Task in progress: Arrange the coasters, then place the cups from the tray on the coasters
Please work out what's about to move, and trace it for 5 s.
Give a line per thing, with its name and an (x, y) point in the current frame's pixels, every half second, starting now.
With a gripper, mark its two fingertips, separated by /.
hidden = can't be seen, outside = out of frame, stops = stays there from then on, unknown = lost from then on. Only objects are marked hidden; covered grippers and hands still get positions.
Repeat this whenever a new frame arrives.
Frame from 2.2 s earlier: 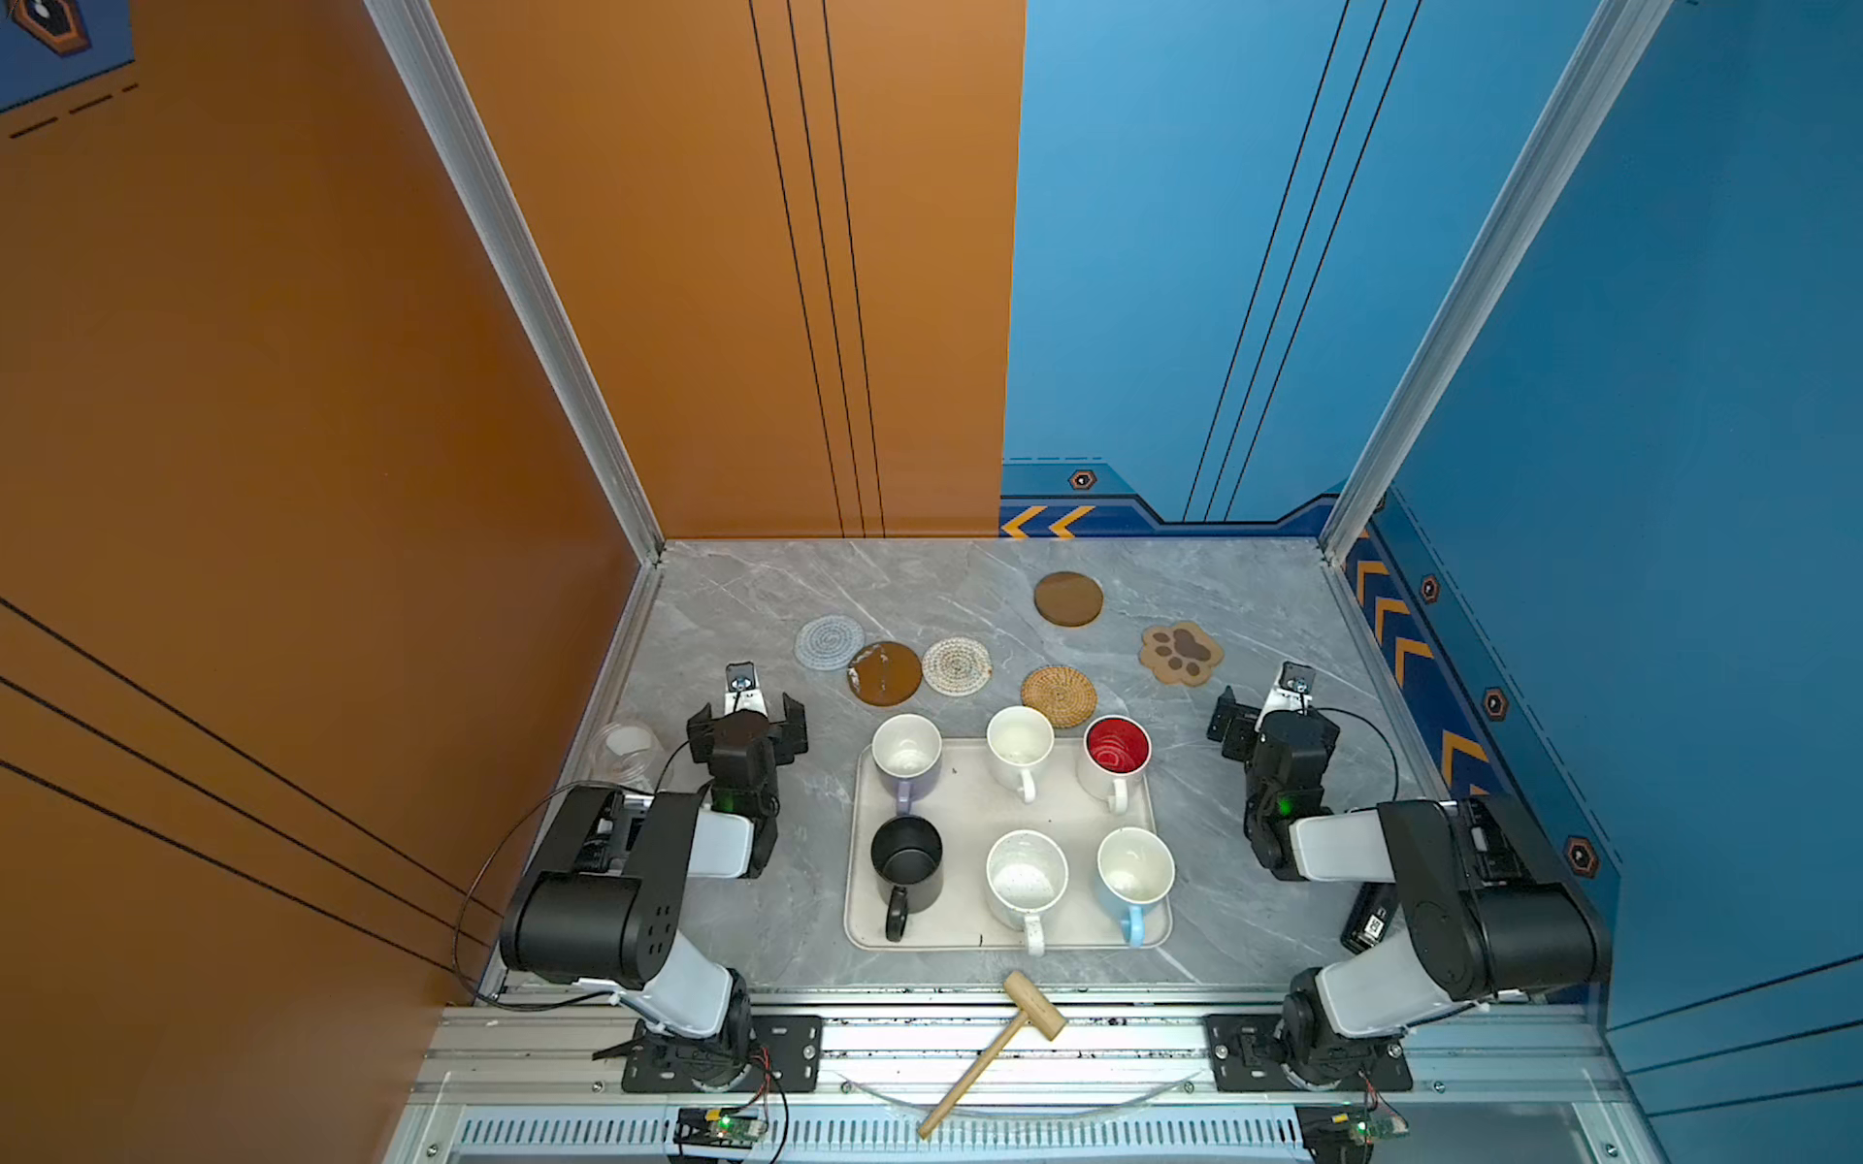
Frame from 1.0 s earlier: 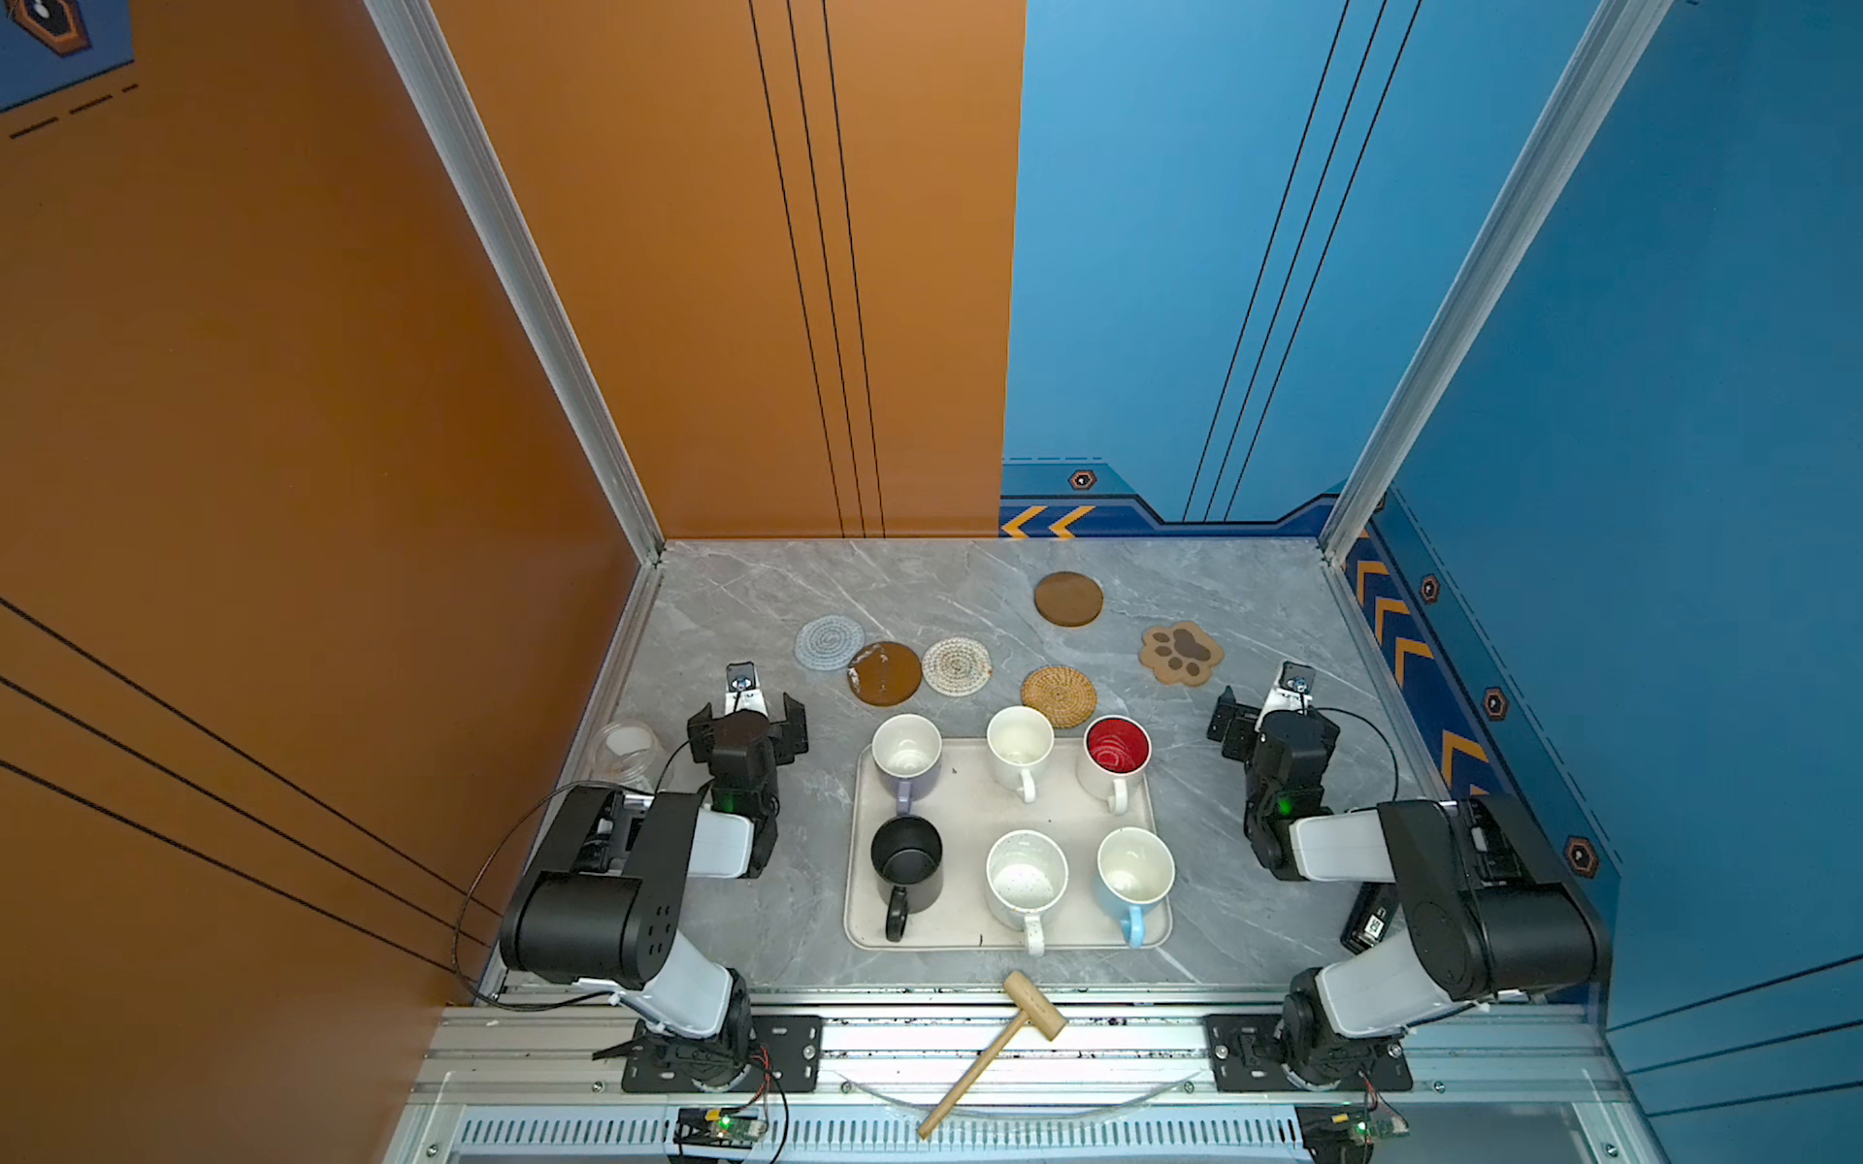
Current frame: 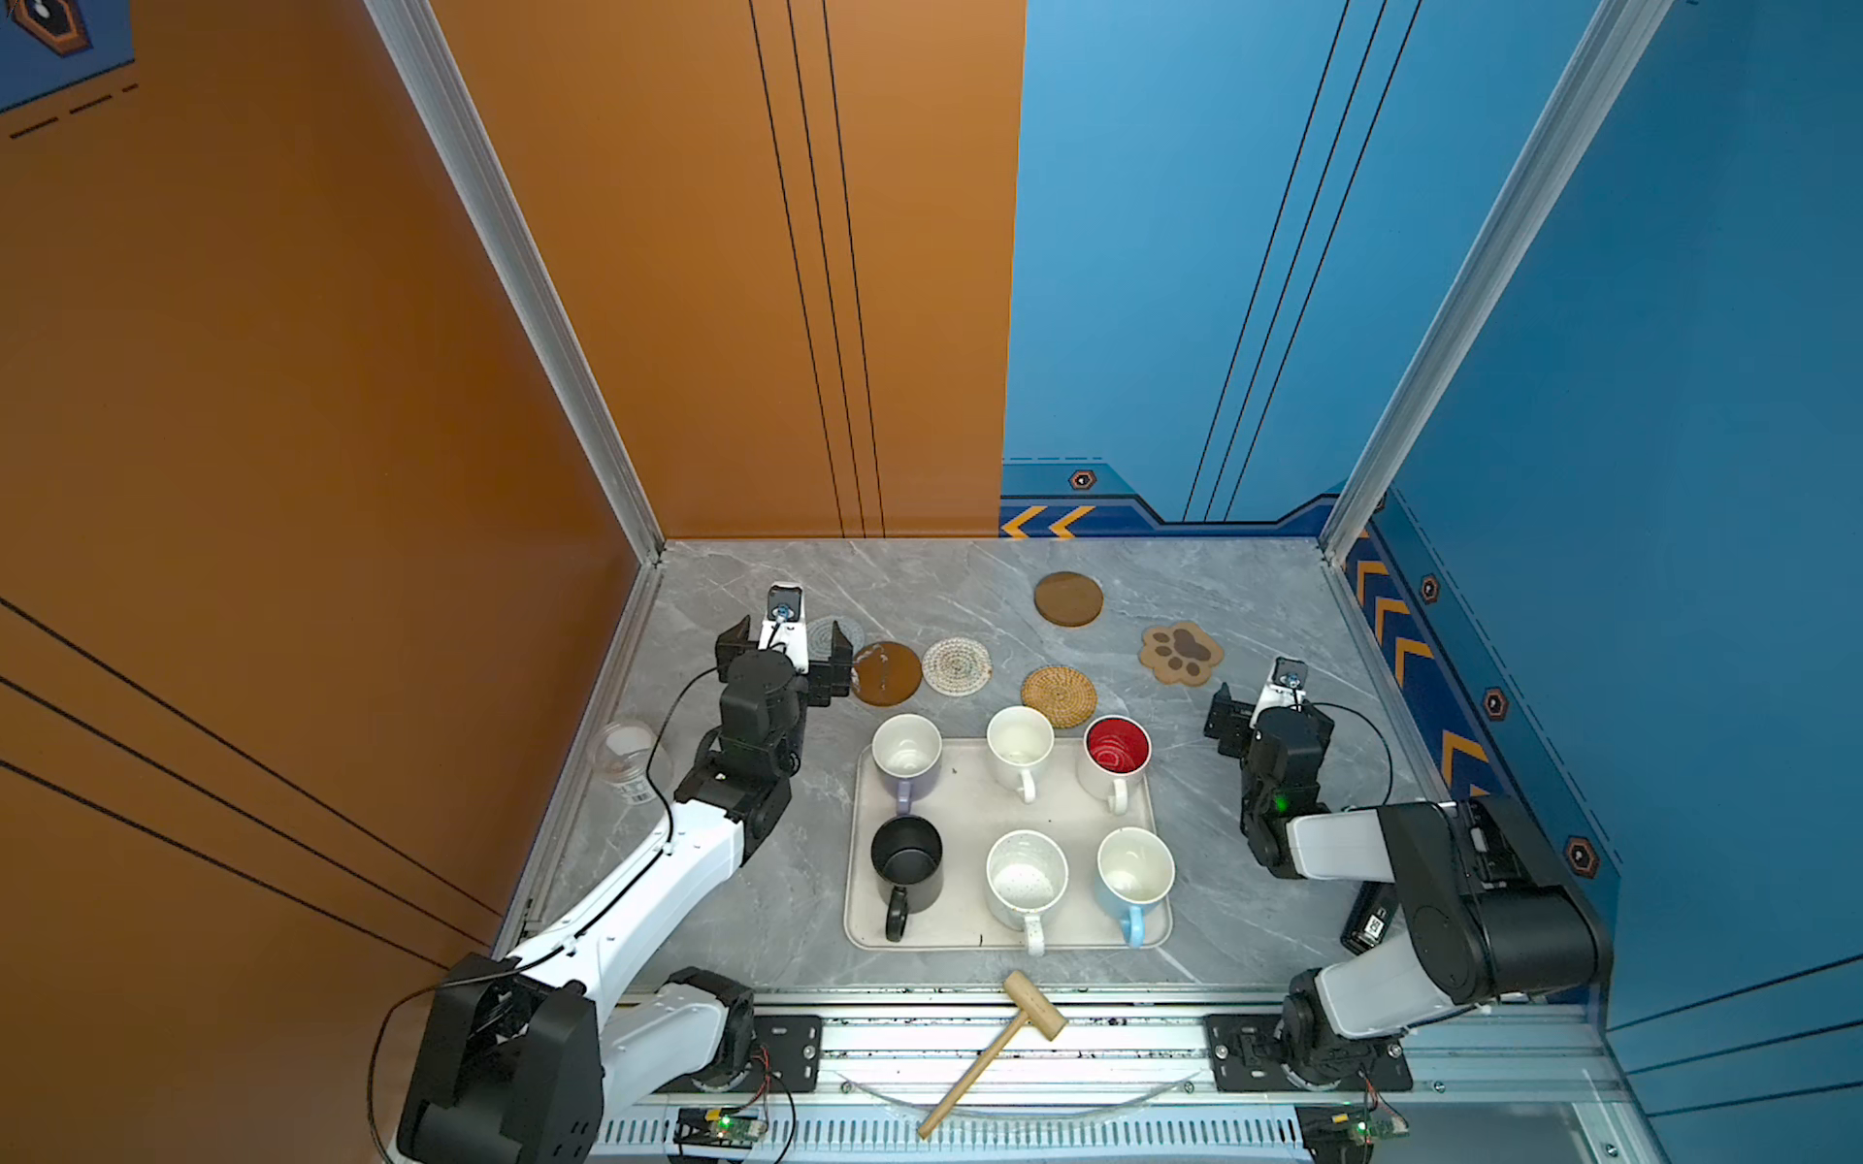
robot's left gripper: (752, 620)/(834, 626) (783, 619)/(862, 630) (848, 571)/(923, 586) (906, 601)/(975, 618) (912, 610)/(980, 627) (911, 610)/(980, 627) (909, 615)/(979, 631) (905, 620)/(975, 636) (902, 615)/(972, 632) stops
robot's right gripper: (1227, 688)/(1299, 704) (1262, 636)/(1345, 656) (1192, 576)/(1258, 587) (1150, 613)/(1202, 624) (1141, 645)/(1190, 654) (1148, 652)/(1199, 659) (1150, 655)/(1200, 664) (1163, 667)/(1212, 677) (1144, 628)/(1199, 638) (1074, 644)/(1074, 644) (1070, 698)/(1070, 698)

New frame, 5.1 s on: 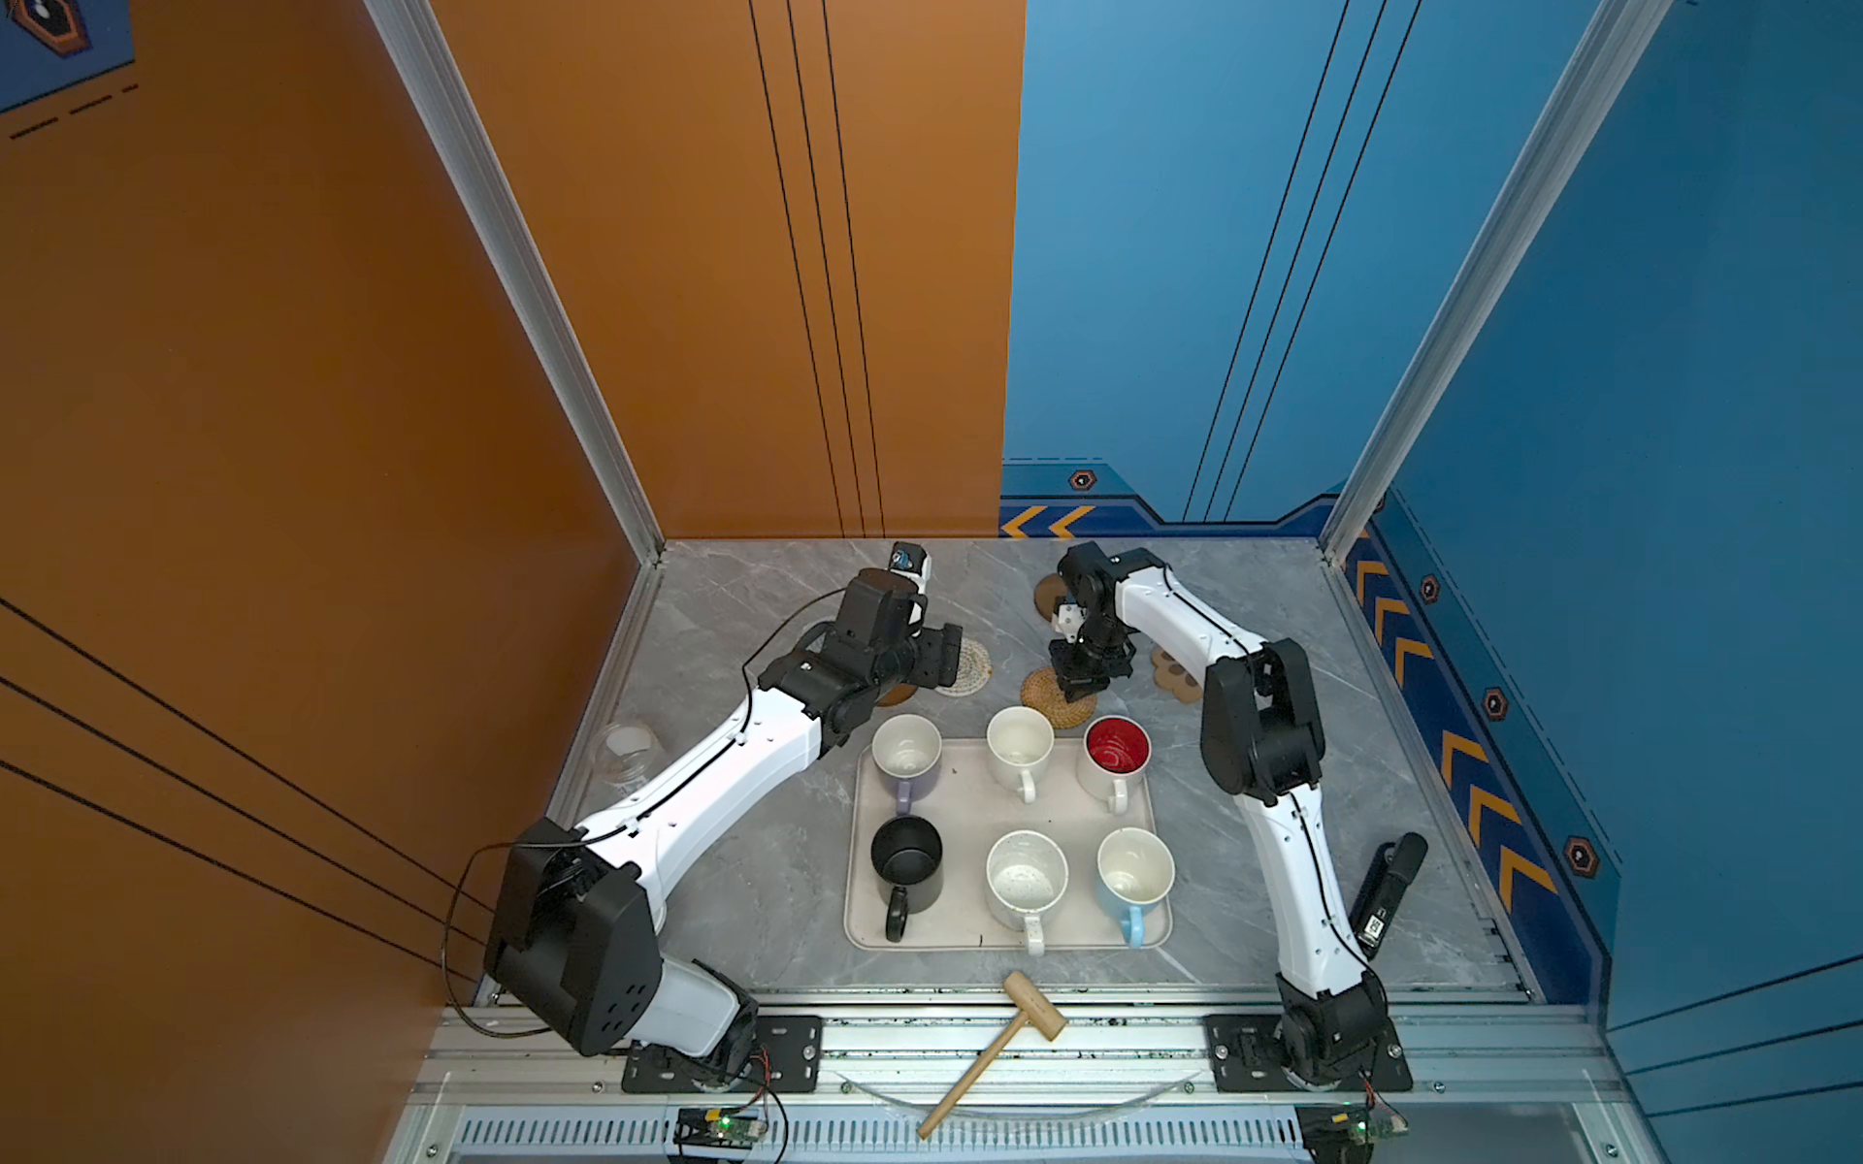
tan woven coaster: (1059, 695) (1054, 679) (1050, 666) stops
robot's left gripper: (898, 624)/(959, 637) (896, 624)/(959, 637) (894, 623)/(960, 636) (894, 623)/(960, 636) (897, 630)/(962, 644) (902, 633)/(967, 647) (904, 633)/(969, 647) (904, 633)/(970, 648) (940, 599)/(1001, 612) stops
robot's right gripper: (1070, 699)/(1070, 698) (1065, 681)/(1065, 681) (1062, 665)/(1062, 665) (1054, 635)/(1054, 635) (1076, 578)/(1078, 579) (1061, 580)/(1065, 583) (1067, 589)/(1071, 591) (1086, 600)/(1090, 602) (1054, 588)/(1068, 595) (1006, 583)/(1027, 595) (1017, 562)/(1038, 578)

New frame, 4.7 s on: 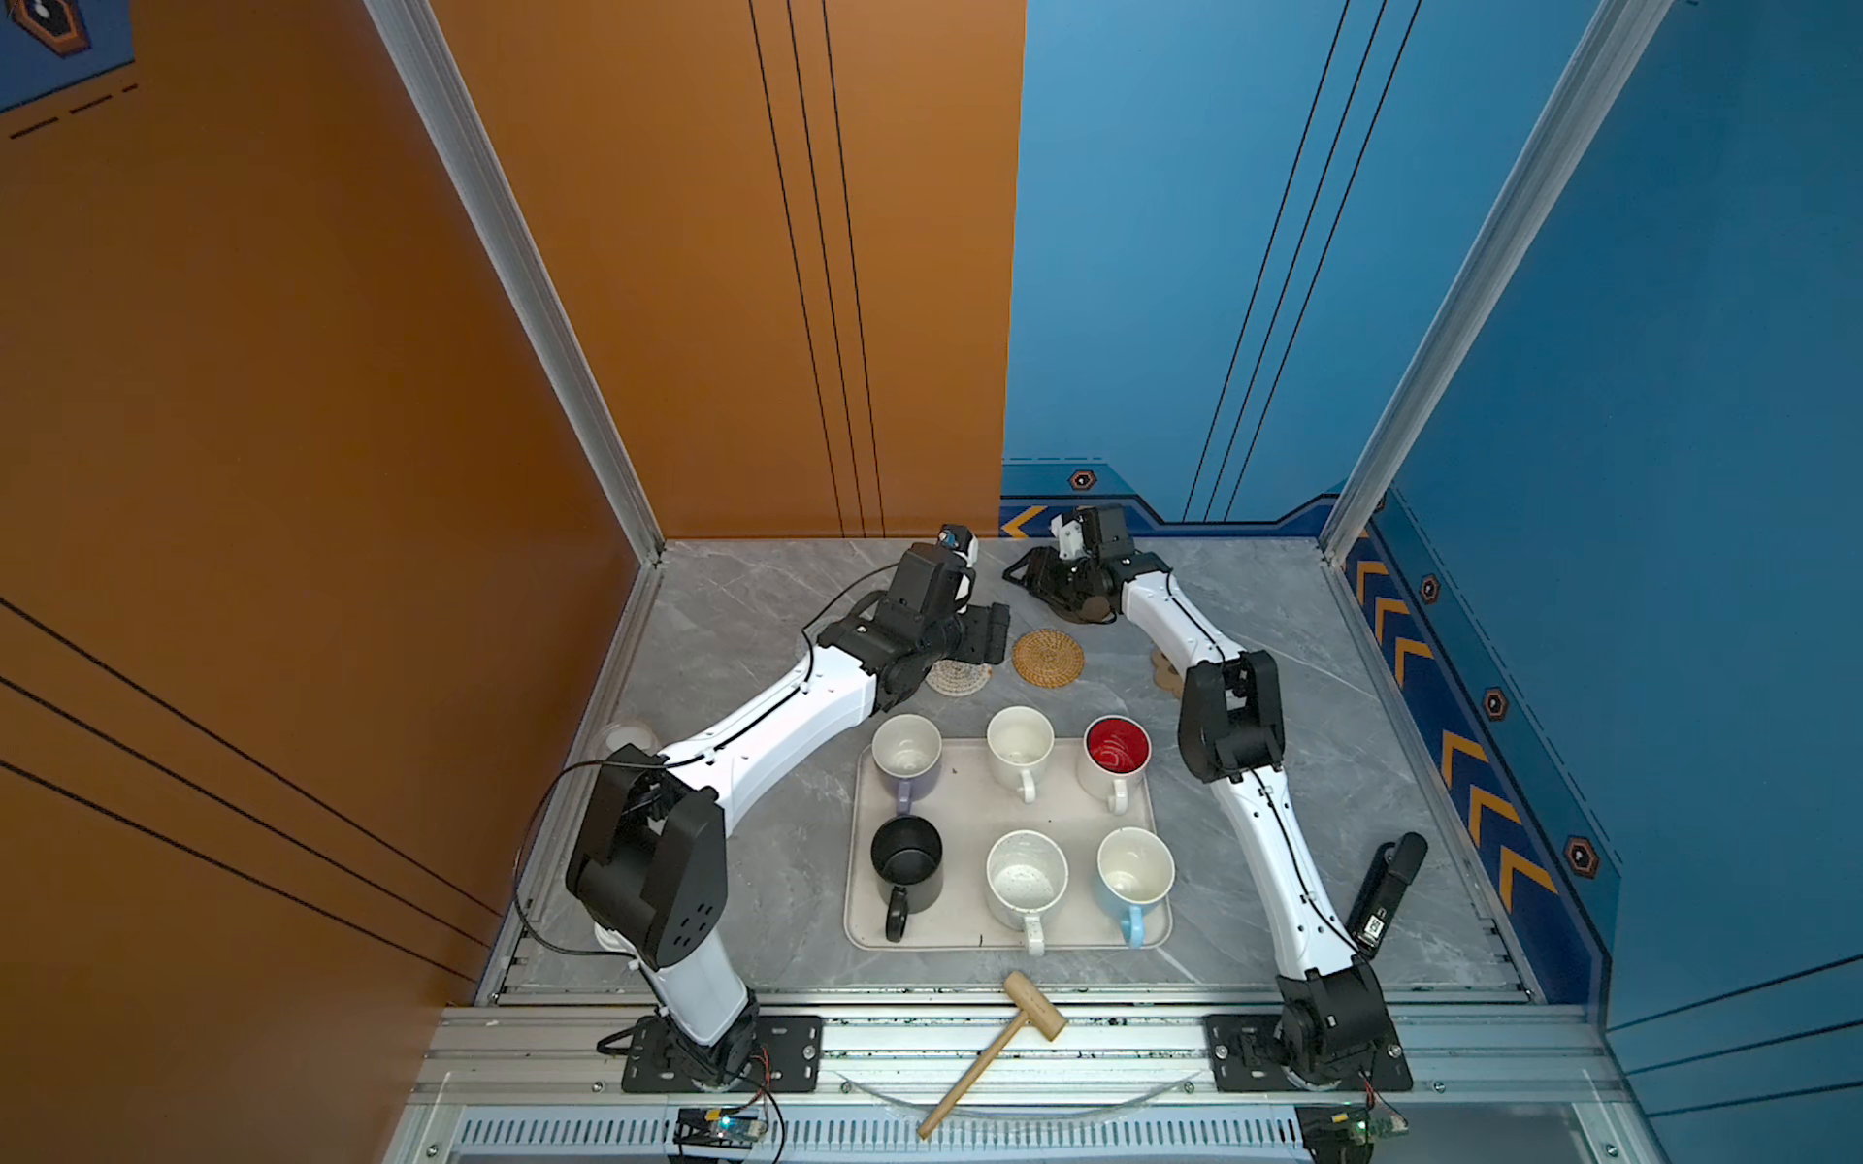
round brown wooden coaster: (1080, 597) (1080, 597) (1080, 597) (1080, 597) (1099, 606) (1118, 618) (1134, 623) (1135, 623) (1135, 623) (1133, 626) (1125, 635)
robot's right gripper: (1007, 575)/(1029, 588) (1031, 559)/(1051, 575) (1038, 545)/(1056, 563) (1038, 544)/(1056, 563) (1047, 560)/(1066, 578) (1059, 579)/(1079, 598) (1061, 588)/(1083, 608) (1105, 552)/(1122, 575) (1129, 550)/(1143, 573) (1125, 567)/(1140, 591) (1119, 580)/(1135, 602)

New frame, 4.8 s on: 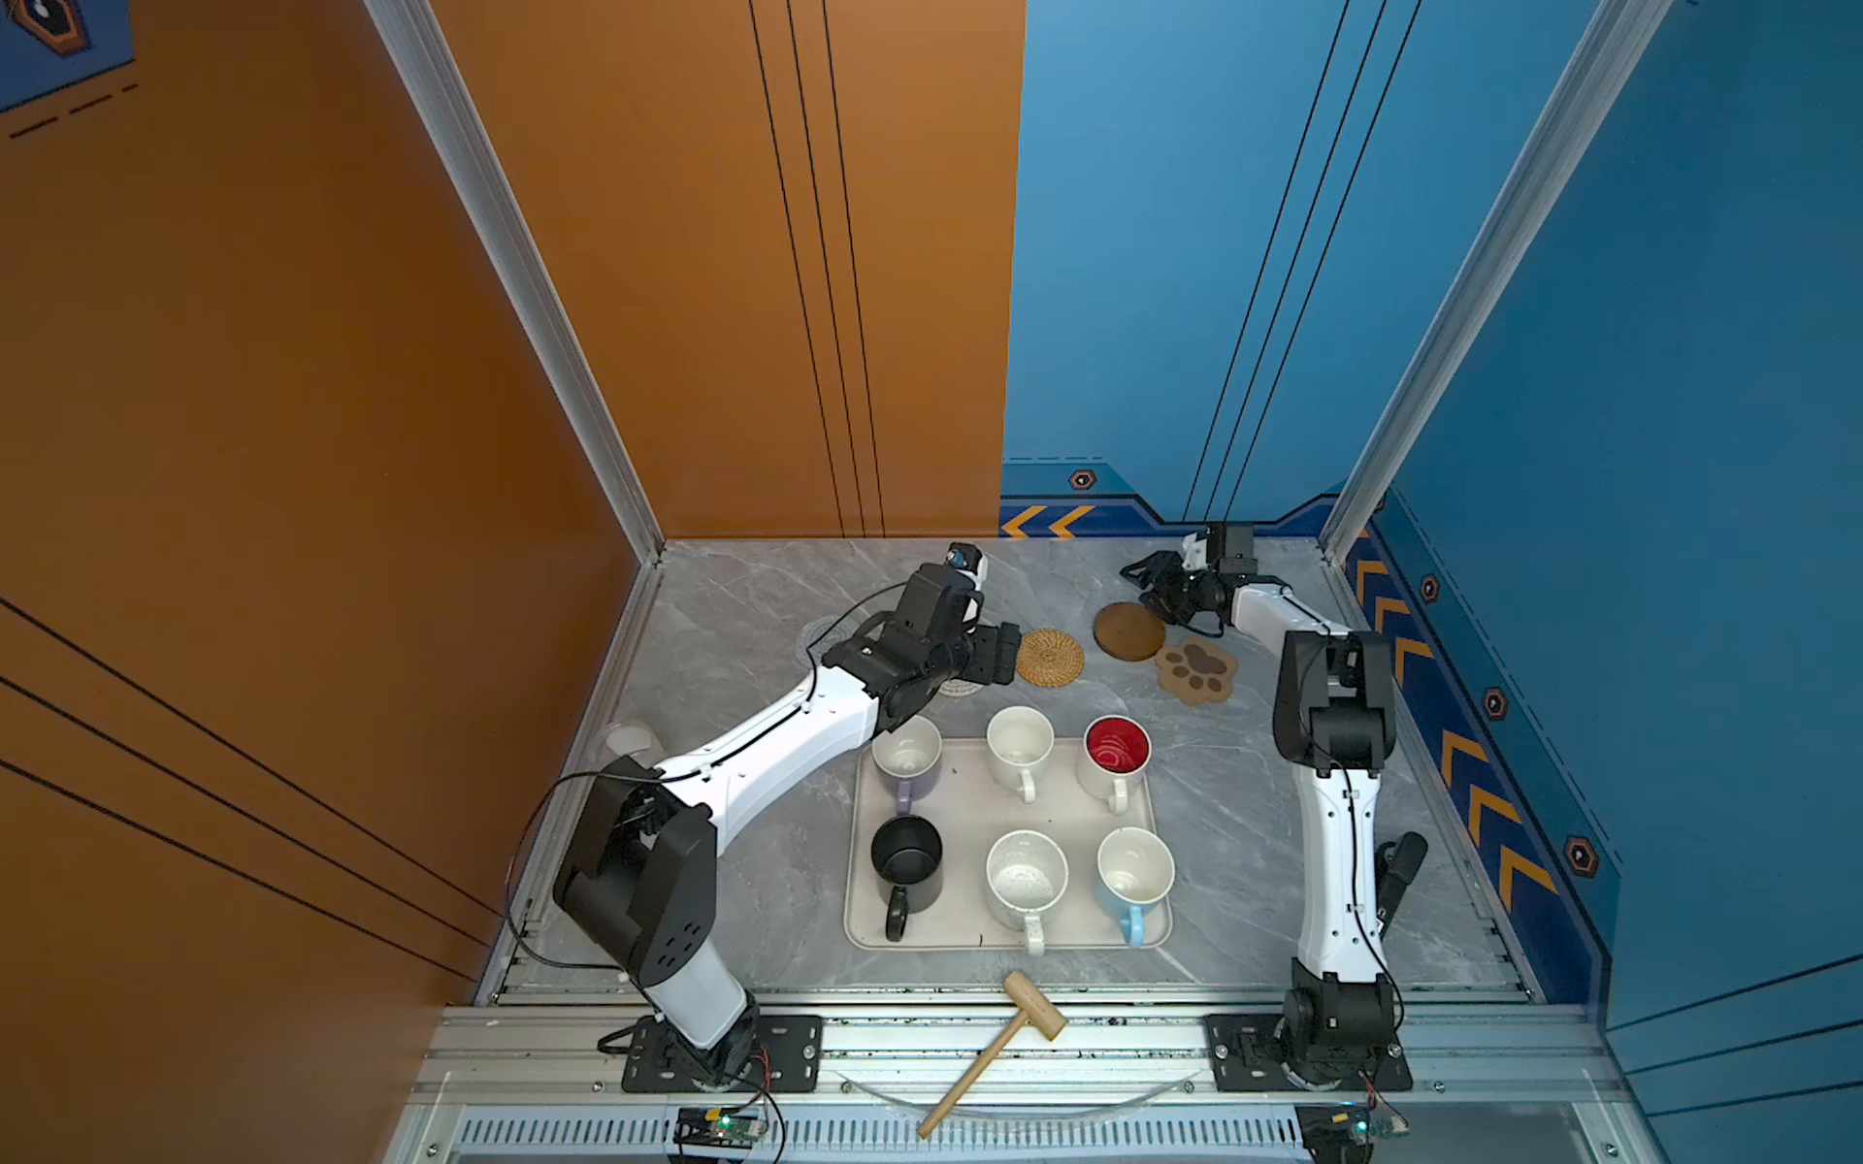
robot's left gripper: (959, 628)/(1020, 640) (957, 631)/(1018, 643) (953, 631)/(1015, 644) (946, 636)/(1009, 648) (939, 631)/(1003, 643) (937, 634)/(1001, 646) (925, 631)/(990, 642) (880, 675)/(949, 690) (856, 703)/(926, 719) stops
robot's right gripper: (1123, 573)/(1139, 596) (1115, 588)/(1132, 610) (1116, 601)/(1135, 623) (1057, 549)/(1081, 565) (1051, 590)/(1075, 606) (1055, 605)/(1080, 621) (1057, 588)/(1083, 605) (1075, 633)/(1100, 637) (1122, 748)/(1151, 745) (1119, 782)/(1147, 779) (1106, 794)/(1133, 792)

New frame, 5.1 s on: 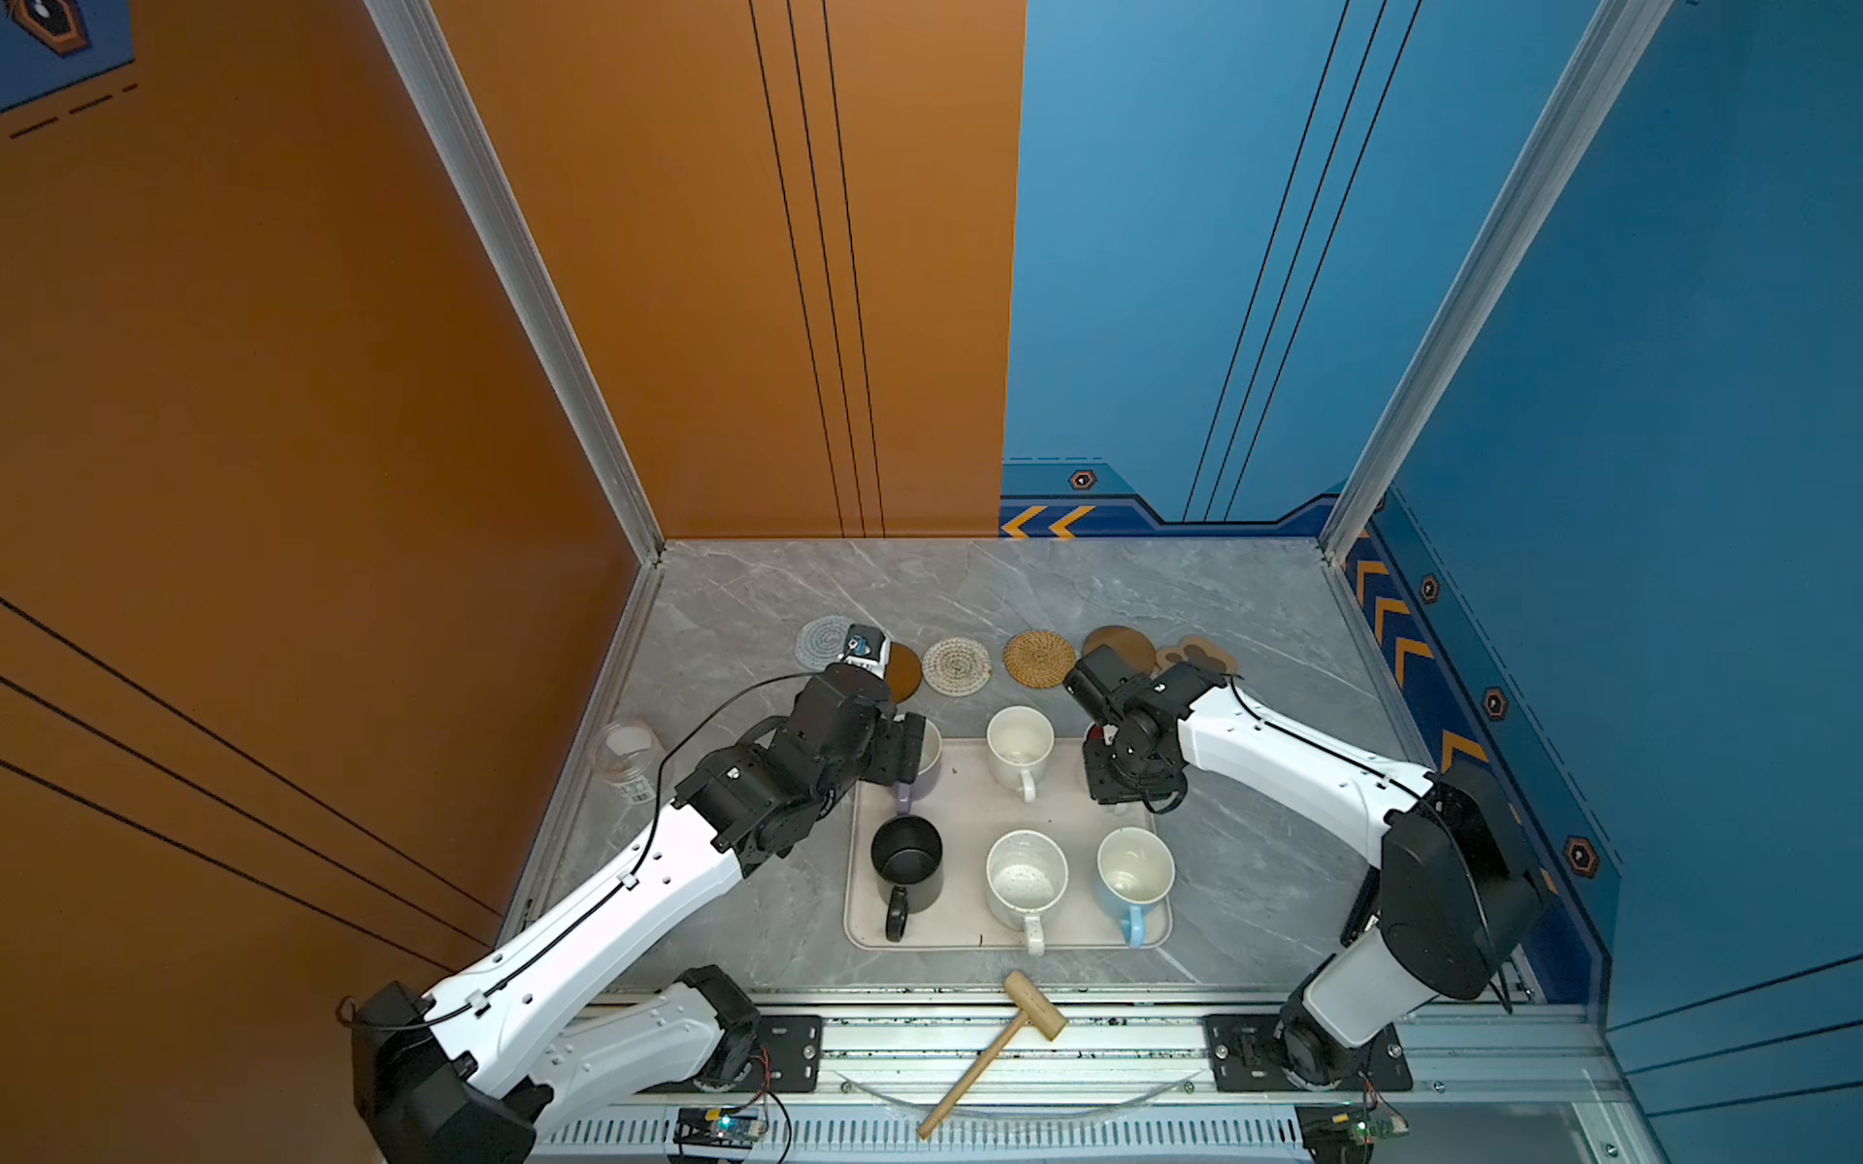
white mug with red interior: (1115, 757) hidden hidden hidden hidden (1173, 666) (1203, 645) stops
robot's right gripper: (1104, 793)/(1131, 791) (1107, 800)/(1129, 800) (1108, 801)/(1124, 801) (1113, 801)/(1120, 801) (1126, 777)/(1133, 777) (1166, 719)/(1173, 720) (1198, 689)/(1204, 690) (1193, 678)/(1199, 680) (1192, 679)/(1198, 681) (1183, 673)/(1206, 679) (1170, 685)/(1218, 698)

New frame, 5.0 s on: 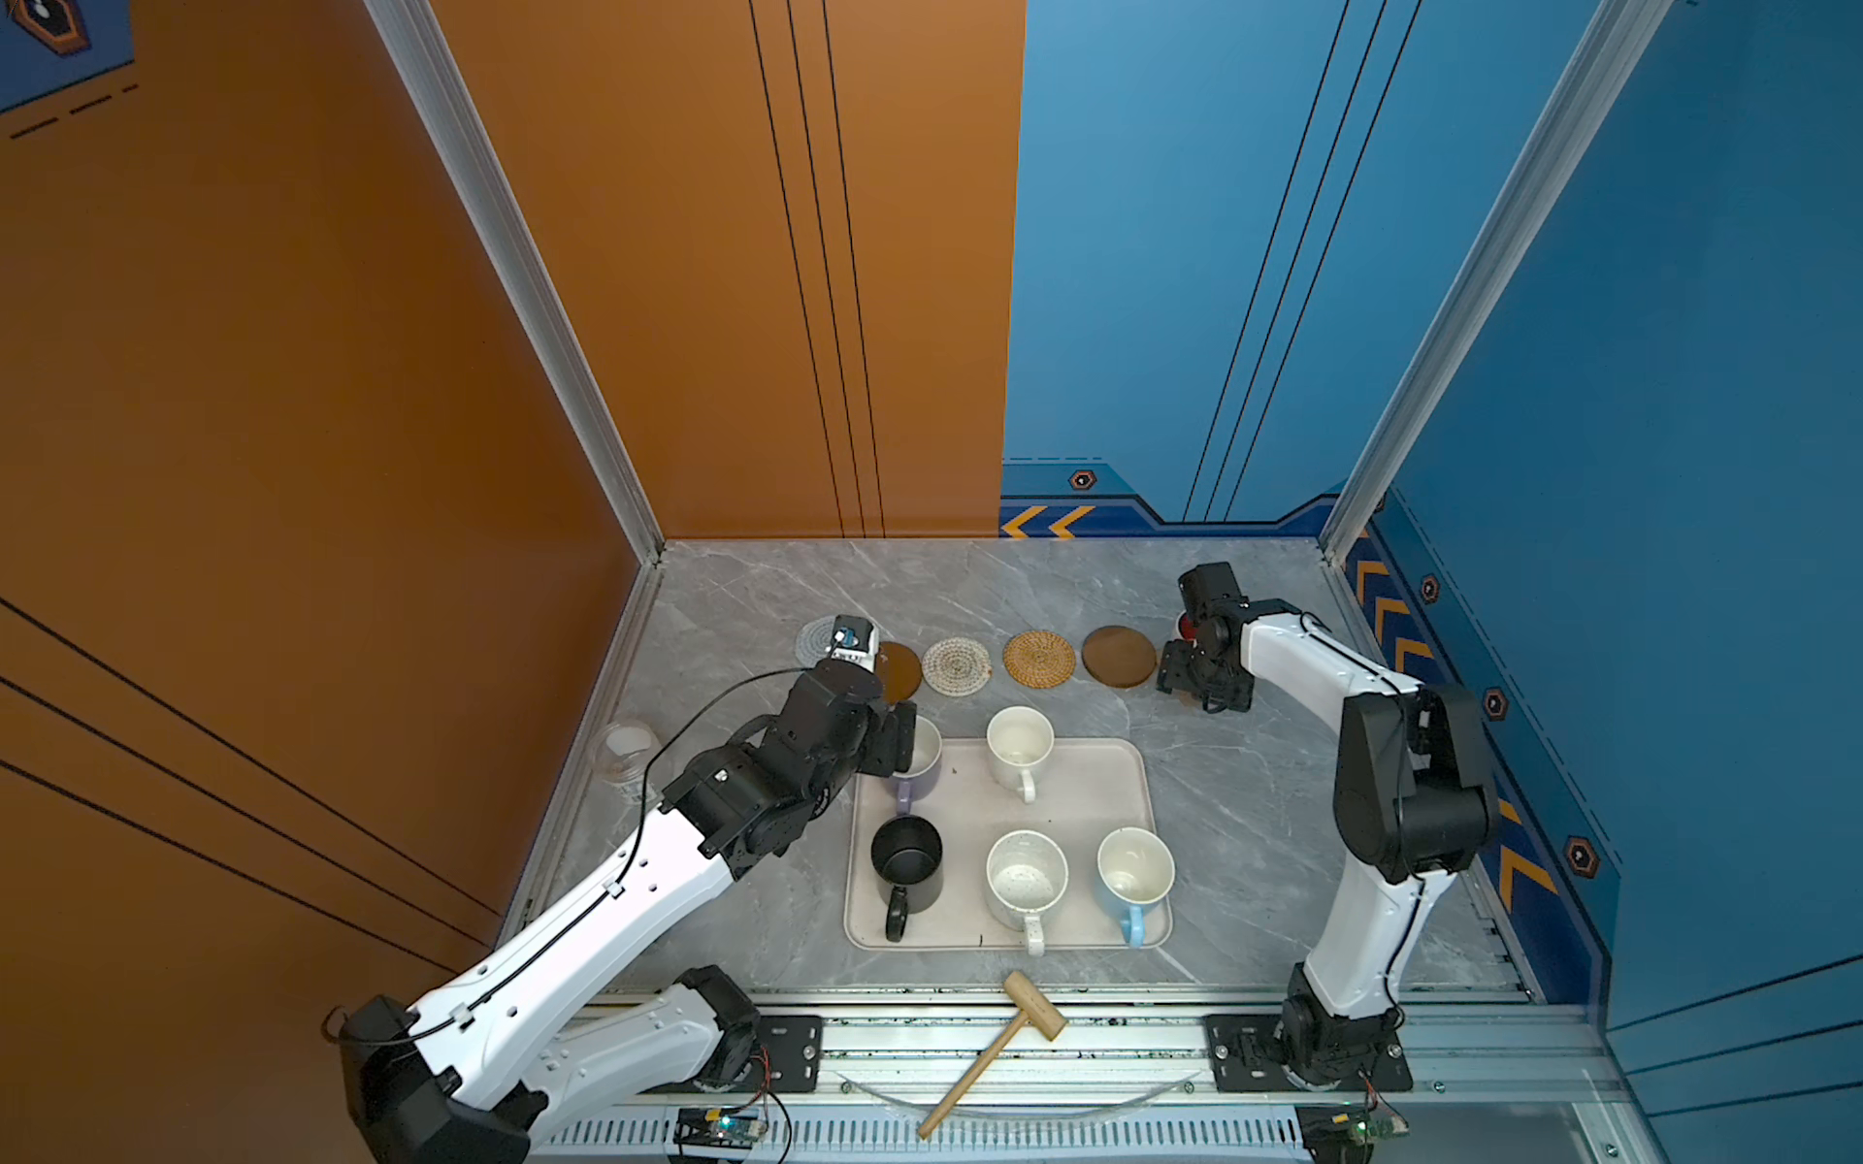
black mug: (905, 861) (905, 861) (905, 861) (905, 861) (905, 861) (906, 861) (911, 859) (915, 856) (908, 823) (833, 723) hidden
robot's left gripper: (843, 696)/(911, 708) (843, 797)/(907, 820) (841, 889)/(900, 915) (859, 903)/(911, 922) (881, 904)/(926, 917) (883, 903)/(915, 911) (898, 906)/(911, 910) (893, 910)/(906, 913) (891, 880)/(904, 884) (831, 763)/(845, 763) (822, 687)/(835, 685)

